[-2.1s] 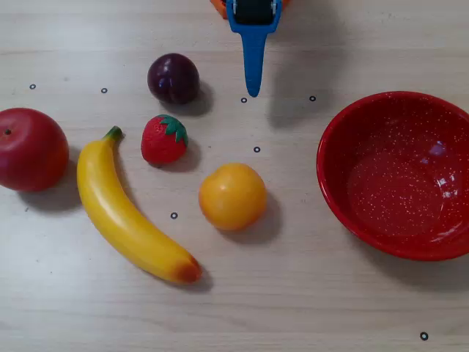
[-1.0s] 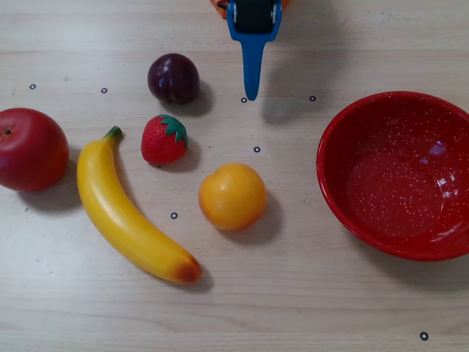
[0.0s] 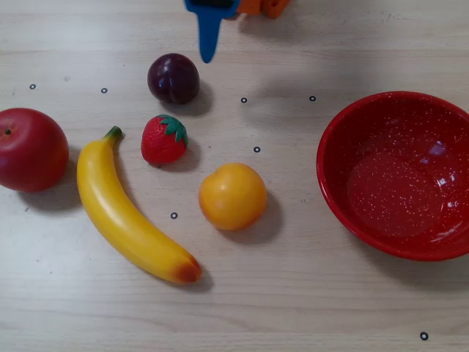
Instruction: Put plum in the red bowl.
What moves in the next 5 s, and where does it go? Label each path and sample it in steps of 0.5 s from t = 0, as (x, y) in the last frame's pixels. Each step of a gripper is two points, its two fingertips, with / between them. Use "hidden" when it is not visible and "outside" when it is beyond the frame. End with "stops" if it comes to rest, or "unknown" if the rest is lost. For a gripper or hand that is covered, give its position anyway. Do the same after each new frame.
blue robot gripper: (207, 62)/(208, 58) (174, 47)/(177, 45) (175, 70)/(179, 50) (173, 80)/(178, 48) (175, 93)/(180, 51) (172, 104)/(178, 54) (173, 110)/(178, 57) (178, 116)/(181, 59) (175, 115)/(179, 59) (174, 112)/(179, 59) (174, 109)/(179, 59)

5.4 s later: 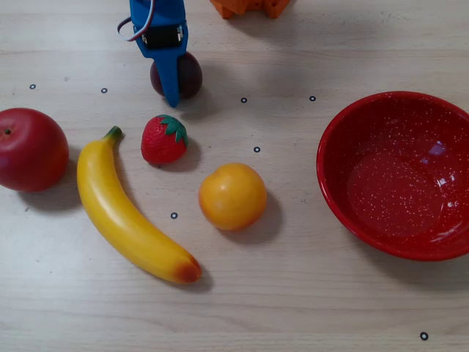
dark purple plum: (177, 74) (180, 48) (230, 33) (342, 43) (416, 94) (409, 149) (399, 195) (408, 211) (394, 201) (386, 183) (387, 191)
blue robot gripper: (174, 106)/(179, 59) (176, 84)/(181, 39) (232, 69)/(222, 29) (361, 74)/(314, 44) (449, 125)/(383, 100) (445, 169)/(377, 142) (438, 185)/(372, 155) (403, 156)/(354, 135) (280, 93)/(267, 83) (215, 76)/(218, 72) (220, 98)/(222, 94)

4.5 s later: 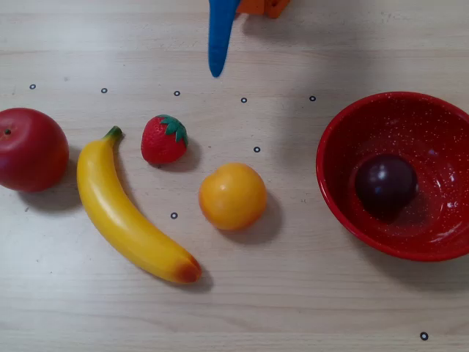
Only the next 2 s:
blue robot gripper: (215, 76)/(218, 72) (220, 98)/(222, 94) (227, 98)/(229, 93) stops

